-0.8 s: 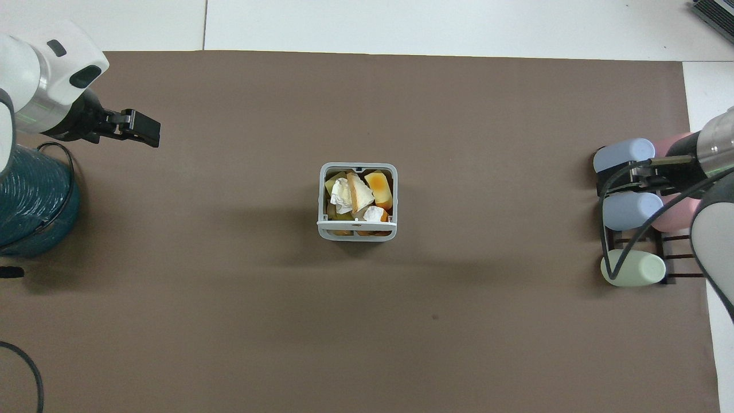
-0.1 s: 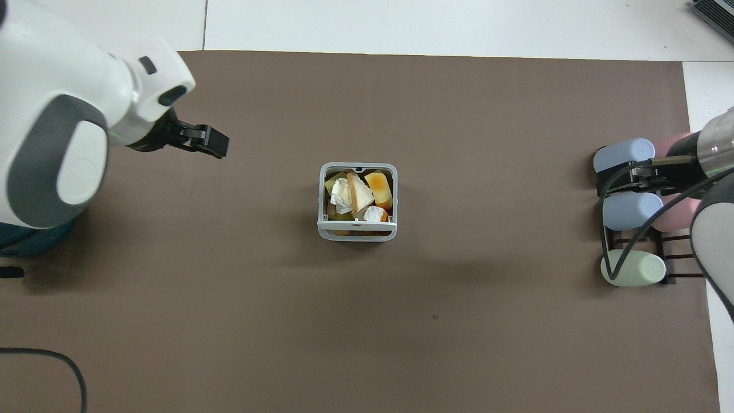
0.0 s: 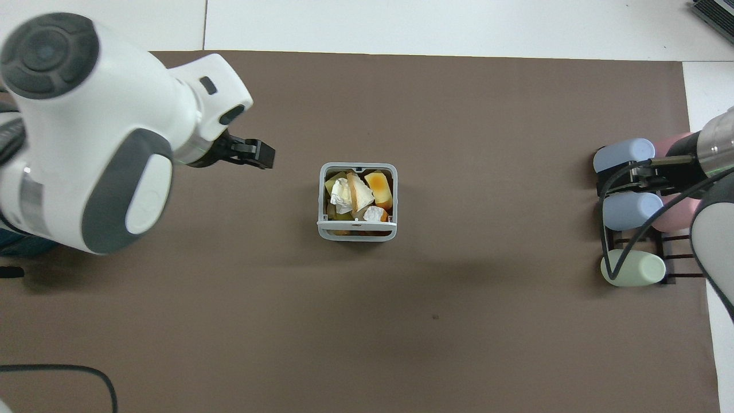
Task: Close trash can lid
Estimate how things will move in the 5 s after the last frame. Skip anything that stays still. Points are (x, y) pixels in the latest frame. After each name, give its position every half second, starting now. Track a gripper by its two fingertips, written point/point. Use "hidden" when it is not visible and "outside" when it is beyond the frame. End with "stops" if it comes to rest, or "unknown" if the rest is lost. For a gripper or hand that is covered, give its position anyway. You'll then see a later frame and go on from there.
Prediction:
white trash can lid: (358, 229) (358, 229) (358, 229) (358, 216) (358, 205) stops
left gripper: (270, 166)/(274, 151) (350, 215)/(350, 205) (376, 256)/(377, 245) (379, 228)/(380, 218) (382, 204)/(382, 195) (380, 197)/(380, 188) (382, 196)/(382, 187) (375, 182)/(375, 174) (315, 138)/(316, 129) (186, 136)/(186, 117) (122, 153)/(125, 135)

